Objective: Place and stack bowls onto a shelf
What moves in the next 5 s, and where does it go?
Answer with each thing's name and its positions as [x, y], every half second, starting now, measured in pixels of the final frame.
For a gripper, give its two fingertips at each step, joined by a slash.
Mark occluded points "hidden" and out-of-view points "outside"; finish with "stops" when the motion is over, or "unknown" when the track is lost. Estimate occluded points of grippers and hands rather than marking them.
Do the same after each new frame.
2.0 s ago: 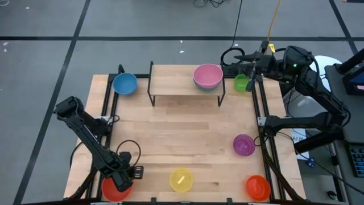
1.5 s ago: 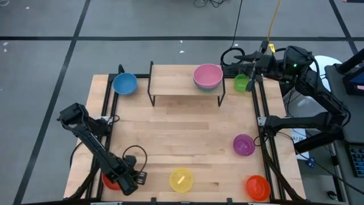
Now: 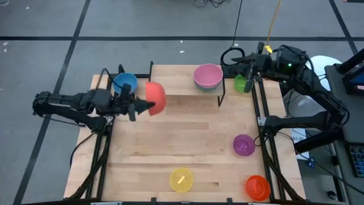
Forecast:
large coral-red bowl: [155, 98] [158, 89] [168, 102] [178, 130] [179, 142] [176, 146] [170, 151] [169, 150] [170, 146] [170, 143] [170, 142]
robot's left gripper: [156, 103]/[156, 104] [156, 97]/[156, 97] [165, 110]/[165, 110] [169, 142]/[169, 142] [169, 147]/[168, 147] [167, 148]/[167, 148] [152, 158]/[152, 158] [154, 151]/[154, 151] [154, 150]/[154, 150] [155, 145]/[155, 145] [155, 144]/[155, 144]
robot's right gripper: [229, 65]/[231, 60] [215, 82]/[214, 76] [207, 82]/[207, 77] [206, 99]/[203, 94] [199, 118]/[195, 115] [197, 122]/[192, 119] [197, 122]/[193, 119] [191, 125]/[187, 122] [187, 125]/[183, 123] [186, 129]/[181, 126] [188, 131]/[184, 128]

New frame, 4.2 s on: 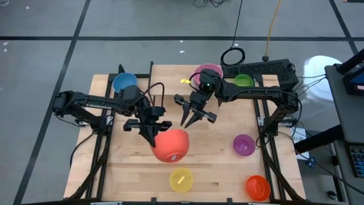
large coral-red bowl: [171, 145] [170, 142] [171, 141] [171, 140] [171, 139] [170, 138] [171, 136] [171, 134] [172, 131] [184, 90] [195, 56]
robot's left gripper: [155, 147]/[155, 148] [155, 144]/[155, 144] [156, 142]/[156, 142] [157, 140]/[157, 140] [156, 139]/[156, 139] [158, 137]/[157, 137] [160, 133]/[156, 133] [159, 121]/[155, 122] [160, 108]/[156, 109] [147, 100]/[143, 102] [152, 95]/[149, 96]
robot's right gripper: [185, 127]/[181, 125] [186, 129]/[182, 126] [189, 132]/[184, 130] [188, 134]/[185, 133] [188, 135]/[186, 134] [187, 135]/[187, 135] [188, 133]/[188, 133] [189, 132]/[189, 132] [191, 130]/[191, 130] [195, 88]/[195, 88] [207, 64]/[207, 64]

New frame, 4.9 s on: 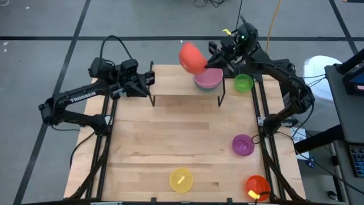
large coral-red bowl: [193, 58] [204, 48] [216, 41] [224, 56] [232, 60] [219, 63] [210, 68] [209, 73] stops
robot's left gripper: [150, 95]/[147, 97] [152, 95]/[149, 96] [152, 95]/[149, 96] [152, 95]/[149, 96] [152, 95]/[149, 96] [152, 95]/[149, 96] [152, 95]/[149, 96] [152, 95]/[149, 96] [151, 96]/[148, 97] [149, 97]/[146, 98] [140, 79]/[137, 81]
robot's right gripper: [205, 66]/[205, 66] [214, 58]/[214, 58] [221, 49]/[221, 49] [225, 66]/[225, 66] [231, 74]/[231, 74] [216, 72]/[216, 72] [210, 79]/[210, 79] [210, 85]/[210, 85] [208, 85]/[208, 83] [213, 79]/[213, 74] [223, 69]/[223, 63]

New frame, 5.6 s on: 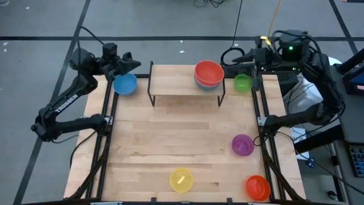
robot's left gripper: [141, 64]/[141, 64] [131, 70]/[131, 70] [126, 93]/[126, 93] [125, 95]/[126, 95] [128, 101]/[128, 101] [126, 100]/[129, 100] [123, 97]/[128, 97] [126, 91]/[130, 94] [125, 92]/[129, 95] [126, 92]/[130, 95] [129, 95]/[130, 95]
robot's right gripper: [232, 68]/[233, 62] [238, 68]/[239, 62] [239, 68]/[240, 62] [239, 68]/[240, 61] [239, 68]/[240, 61] [239, 68]/[240, 61] [239, 68]/[240, 61] [239, 67]/[239, 61] stops

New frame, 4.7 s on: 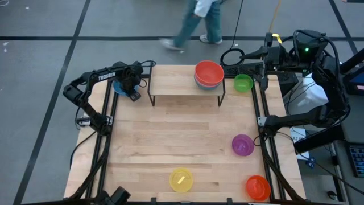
blue bowl: [125, 85] [117, 87] [112, 73] [136, 57] [175, 53] [194, 63] [197, 93] [196, 117] [196, 125] [195, 128] [193, 127]
robot's left gripper: [127, 93]/[129, 96] [126, 95]/[126, 95] [121, 81]/[121, 81] [142, 71]/[142, 71] [179, 67]/[179, 67] [193, 74]/[193, 74] [188, 108]/[188, 108] [186, 128]/[186, 128] [185, 133]/[185, 133] [185, 132]/[185, 133] [183, 131]/[183, 131]
robot's right gripper: [239, 65]/[240, 58] [239, 65]/[240, 58] [239, 65]/[240, 58] [239, 65]/[240, 58] [239, 66]/[240, 59] [236, 71]/[237, 65] [223, 83]/[222, 77] [213, 99]/[210, 93] [210, 112]/[205, 108] [210, 122]/[205, 120] [208, 125]/[208, 124]

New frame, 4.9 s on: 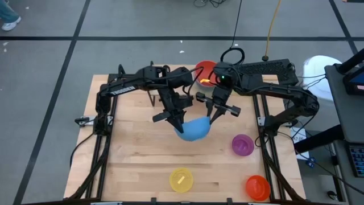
blue bowl: [193, 129] [192, 121] [191, 117] [191, 117] [192, 116] [193, 116] [195, 119] [196, 117] [195, 98] [201, 71] [214, 62]
robot's left gripper: [183, 131]/[183, 132] [187, 128]/[185, 129] [186, 123]/[183, 124] [185, 122]/[183, 123] [188, 121]/[185, 123] [188, 120]/[185, 123] [185, 121]/[182, 123] [185, 107]/[183, 110] [182, 95]/[180, 98] [178, 94]/[176, 97] [178, 93]/[176, 96]
robot's right gripper: [208, 124]/[206, 124] [207, 123]/[207, 123] [207, 120]/[207, 120] [207, 119]/[207, 119] [207, 118]/[207, 118] [209, 118]/[209, 118] [211, 118]/[211, 118] [214, 121]/[214, 121] [204, 99]/[204, 99] [211, 75]/[211, 75] [223, 69]/[223, 69]

